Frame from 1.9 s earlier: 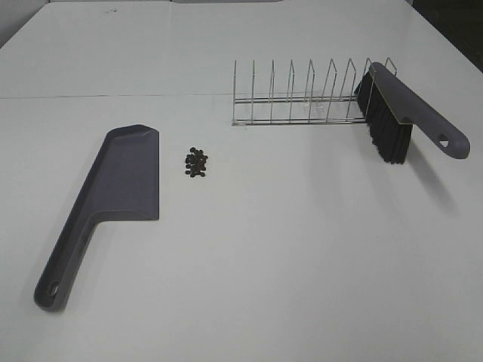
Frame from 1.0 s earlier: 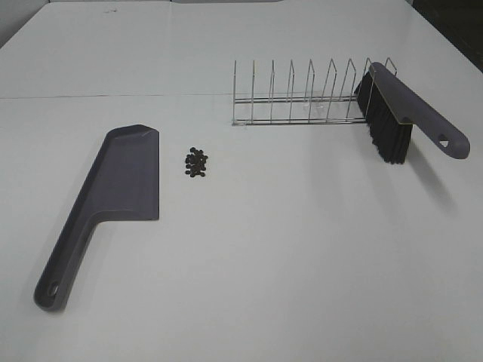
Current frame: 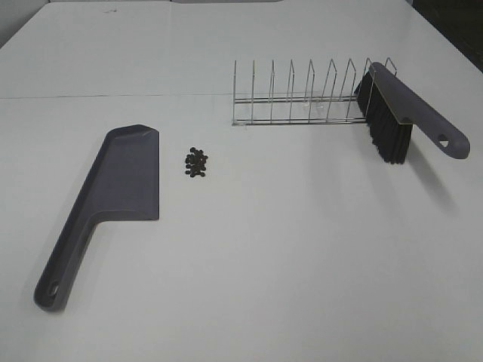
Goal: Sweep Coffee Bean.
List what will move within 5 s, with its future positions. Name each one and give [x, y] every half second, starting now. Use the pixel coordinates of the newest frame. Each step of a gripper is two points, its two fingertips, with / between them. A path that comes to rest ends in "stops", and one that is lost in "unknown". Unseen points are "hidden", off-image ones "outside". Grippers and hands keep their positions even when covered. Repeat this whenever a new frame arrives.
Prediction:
left gripper: outside outside outside outside outside outside outside outside [2, 204]/[28, 201] [11, 245]/[62, 242] [26, 248]/[74, 245]

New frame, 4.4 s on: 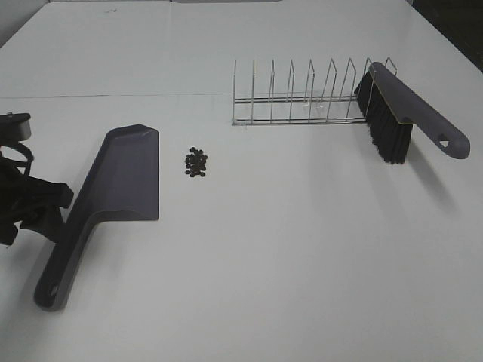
dark gray dustpan: [106, 201] [106, 201] [106, 201] [106, 201] [99, 201] [91, 200] [88, 192] [86, 184] [86, 184] [86, 187] [86, 189]
left gripper: [8, 244]/[60, 241] [23, 247]/[72, 244] [37, 250]/[84, 247] [54, 251]/[88, 249] [48, 250]/[78, 248] [39, 249]/[69, 248] [34, 241]/[64, 241] [31, 234]/[61, 235] [31, 234]/[61, 235] [30, 236]/[60, 237] [29, 238]/[59, 239]
right gripper: outside outside outside outside outside outside outside outside outside [432, 50]/[481, 50] [422, 60]/[469, 59]

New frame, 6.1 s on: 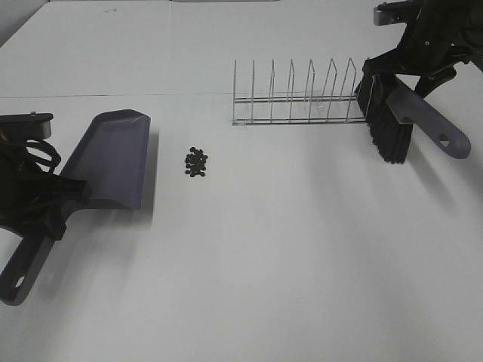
dark gray dustpan: [86, 189] [86, 189] [86, 190] [86, 190] [84, 193] [85, 204] [105, 197] [115, 194] stops
gray hand brush with black bristles: [405, 114] [409, 100] [424, 65] [429, 28] [409, 91] [372, 139] [345, 148] [304, 156] [248, 163] [192, 169] [186, 138]
pile of dark coffee beans: [196, 162] [196, 162] [196, 162] [196, 162] [196, 162] [196, 162] [196, 162] [185, 167] [161, 177] [136, 188] [118, 191]
left gripper: [29, 238]/[59, 239] [29, 238]/[59, 239] [29, 239]/[58, 240] [28, 239]/[58, 240] [25, 240]/[55, 242] [29, 248]/[59, 251] [51, 242]/[80, 244] [63, 238]/[91, 241] stops
right gripper: [380, 103]/[417, 97] [388, 96]/[417, 90] [404, 67]/[429, 60] [410, 26]/[437, 20] [388, 91]/[417, 84] [347, 133]/[374, 127] [319, 144]/[346, 139] [279, 153]/[305, 148] [224, 160]/[250, 154] [168, 167]/[194, 161] [161, 138]/[188, 132]

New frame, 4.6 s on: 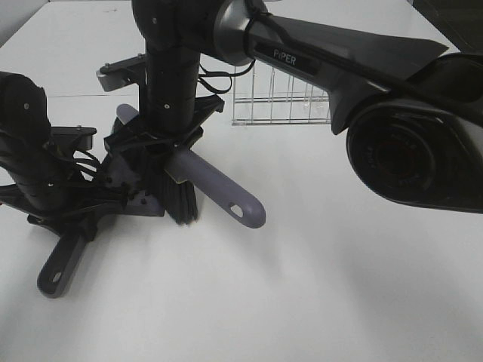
dark gray dustpan: [115, 194] [115, 194] [115, 194] [115, 194] [115, 194] [115, 194] [115, 194] [116, 194] [116, 194] [121, 198] [148, 201]
gray hand brush with black bristles: [181, 170] [192, 126] [284, 29] [434, 40] [446, 96] [431, 124] [420, 114] [410, 103] [405, 113] stops
pile of dark coffee beans: [131, 190] [115, 191] [115, 191] [115, 191] [115, 191] [115, 191] [115, 191] [115, 191] [115, 191] [119, 195] [145, 197]
left gripper: [63, 238]/[91, 241] [63, 238]/[91, 241] [63, 238]/[91, 241] [63, 238]/[91, 241] [63, 238]/[91, 241] [63, 238]/[91, 241] [63, 238]/[91, 241] [63, 238]/[91, 241] [63, 238]/[91, 241] [67, 242]/[98, 245] [95, 244]/[125, 247]
right gripper: [157, 168]/[183, 162] [168, 127]/[194, 120] [252, 26]/[281, 19] [413, 39]/[441, 32] [426, 98]/[453, 91] [412, 127]/[437, 120] [398, 114]/[423, 108] [393, 104]/[417, 98] [386, 106]/[430, 100] [387, 81]/[433, 77] [378, 70]/[426, 69]

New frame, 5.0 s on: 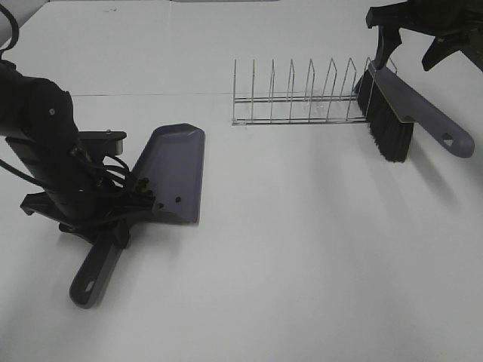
left gripper: [95, 244]/[125, 247] [94, 235]/[132, 237] [50, 199]/[99, 201] outside outside outside outside outside outside outside outside
right gripper: [378, 70]/[426, 69] [373, 66]/[421, 67] [371, 34]/[421, 33] [427, 82]/[457, 80] outside outside outside outside outside outside outside

